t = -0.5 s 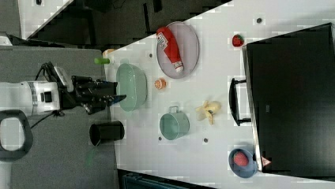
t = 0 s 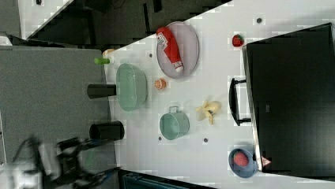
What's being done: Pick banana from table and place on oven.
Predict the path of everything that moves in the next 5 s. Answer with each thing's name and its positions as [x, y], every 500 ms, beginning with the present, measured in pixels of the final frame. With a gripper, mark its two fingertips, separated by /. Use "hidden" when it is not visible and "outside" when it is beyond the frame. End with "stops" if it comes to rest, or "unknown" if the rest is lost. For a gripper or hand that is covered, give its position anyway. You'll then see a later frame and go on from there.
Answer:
peeled plush banana: [209, 110] [209, 110] [209, 110] [209, 110] [209, 110] [210, 107] [182, 106] [143, 105] [133, 102] [190, 95] [271, 111]
black robot gripper: [110, 140]/[120, 168] [141, 128]/[151, 152] [172, 116]/[182, 137] [188, 107]/[199, 126] [200, 101]/[210, 117] [206, 104]/[211, 112] [179, 104]/[184, 111] [139, 103]/[146, 111] [129, 100]/[137, 110] [184, 93]/[192, 104] [260, 110]/[268, 123]

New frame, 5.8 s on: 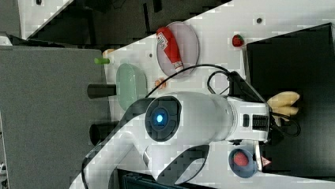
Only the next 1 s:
black robot gripper: [260, 108]/[272, 127] [194, 104]/[211, 125] [132, 100]/[155, 124]

